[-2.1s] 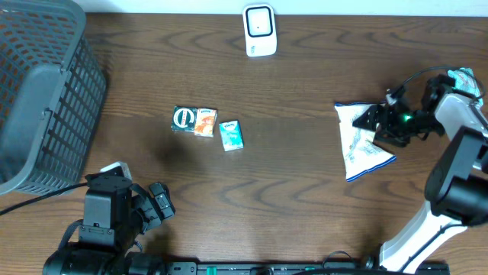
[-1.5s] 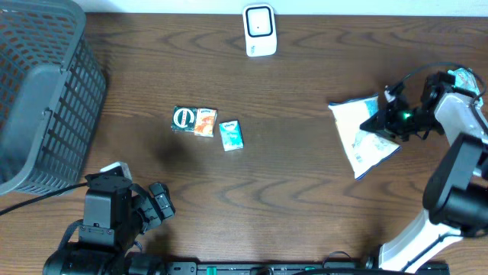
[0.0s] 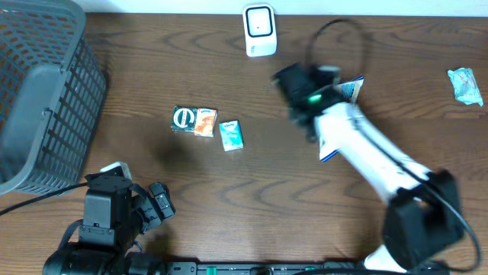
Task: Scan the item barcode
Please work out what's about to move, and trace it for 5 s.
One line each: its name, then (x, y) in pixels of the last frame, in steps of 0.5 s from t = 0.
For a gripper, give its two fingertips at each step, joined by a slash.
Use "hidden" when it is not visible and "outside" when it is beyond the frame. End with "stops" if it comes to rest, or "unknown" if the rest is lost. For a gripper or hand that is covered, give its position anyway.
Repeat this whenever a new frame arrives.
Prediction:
white printed snack bag: (339, 119) (335, 119) (327, 118) (314, 122) (294, 129) (274, 137) (272, 139) (269, 142) (268, 144) (285, 149) (285, 154)
robot's right gripper: (307, 105)/(345, 111) (349, 103)/(380, 117) (327, 119)/(336, 124) (325, 117)/(325, 117) (290, 124)/(290, 124) (268, 136)/(290, 132) (283, 141)/(287, 141) (271, 160)/(273, 160) (276, 161)/(276, 161) (296, 163)/(297, 163) (293, 170)/(294, 170)

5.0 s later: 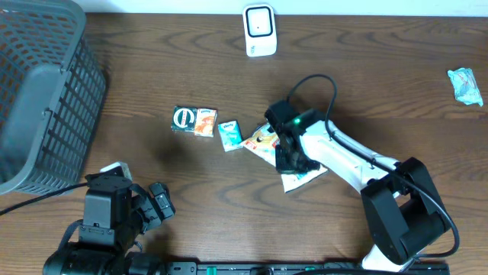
white printed snack bag: (285, 154) (285, 156) (285, 158) (285, 161) (286, 164) (286, 167) (286, 167) (285, 167) (281, 160) stops
robot's right gripper: (293, 170)/(294, 170) (291, 173)/(305, 173) (275, 140)/(286, 140) (277, 151)/(284, 151) (287, 159)/(298, 159) (278, 177)/(289, 177) (274, 123)/(289, 125) (273, 153)/(285, 154) (288, 131)/(299, 134) (320, 117)/(334, 123) (287, 159)/(296, 159)

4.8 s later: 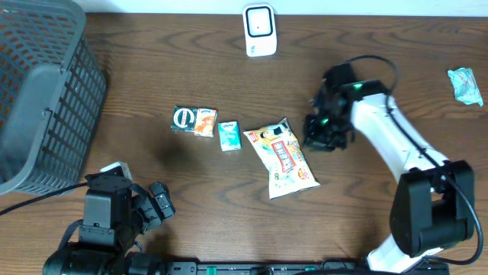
white printed snack bag: (281, 158) (281, 158) (296, 144) (301, 144) (307, 143) stops
robot's right gripper: (301, 148)/(307, 149) (277, 165)/(286, 164) (297, 148)/(301, 150) (305, 146)/(313, 149) (305, 164)/(324, 168) (292, 179)/(328, 181) (292, 116)/(321, 118) (297, 113)/(316, 113) (290, 130)/(323, 129) (305, 112)/(312, 112) (304, 130)/(315, 130)

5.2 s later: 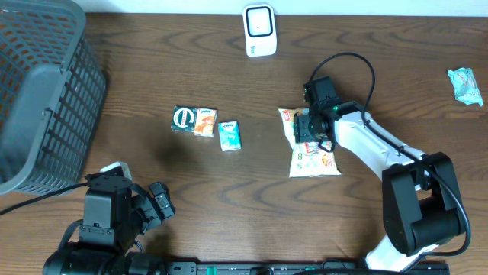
white printed snack bag: (310, 142) (307, 146) (307, 147) (307, 149) (307, 149) (307, 149) (305, 148) (306, 146) (309, 144) (302, 132) (287, 123)
robot's right gripper: (298, 132)/(322, 131) (296, 140)/(326, 139) (300, 171)/(321, 170) (291, 165)/(326, 165) (284, 136)/(320, 137) (275, 142)/(312, 137) (267, 145)/(303, 137) (277, 152)/(310, 141) (307, 140)/(308, 139) (283, 119)/(283, 119) (282, 119)/(282, 119)

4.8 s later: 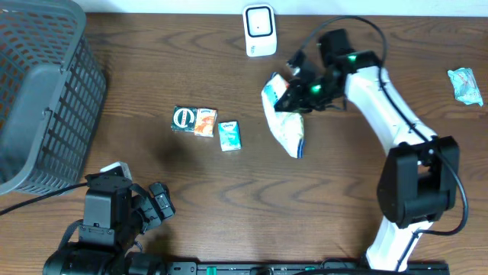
white printed snack bag: (284, 115) (291, 134) (291, 127) (290, 121) (289, 121) (288, 124) (287, 121) (279, 109) (271, 98) (265, 83) (264, 55)
robot's right gripper: (278, 108)/(278, 108) (285, 126)/(285, 126) (297, 97)/(297, 97) (274, 120)/(295, 115) (287, 107)/(308, 106) (279, 122)/(297, 121) (278, 126)/(301, 125) (271, 137)/(299, 133) (279, 137)/(284, 136) (263, 63)/(268, 63) (263, 3)/(268, 4)

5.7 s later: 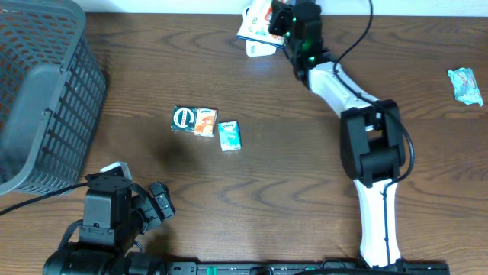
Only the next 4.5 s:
white printed snack bag: (263, 17) (353, 34) (414, 82) (435, 82) stops
robot's right gripper: (277, 2)/(281, 3) (380, 15)/(384, 16) (438, 60)/(468, 66) (414, 60)/(426, 64) (339, 65)/(355, 71) (255, 103)/(284, 103) (226, 118)/(258, 113) (225, 126)/(258, 119) (239, 123)/(243, 123) (226, 129)/(228, 128)

